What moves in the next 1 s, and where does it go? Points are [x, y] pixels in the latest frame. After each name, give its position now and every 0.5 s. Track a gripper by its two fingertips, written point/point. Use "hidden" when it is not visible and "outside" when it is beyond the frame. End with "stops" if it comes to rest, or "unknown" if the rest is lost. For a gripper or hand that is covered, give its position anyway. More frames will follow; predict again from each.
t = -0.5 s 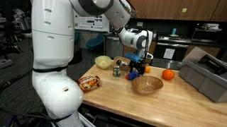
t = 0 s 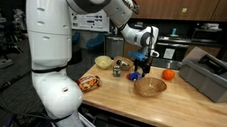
gripper: [141, 78]/[134, 72] [146, 75]/[139, 70] [148, 74]/[140, 68]

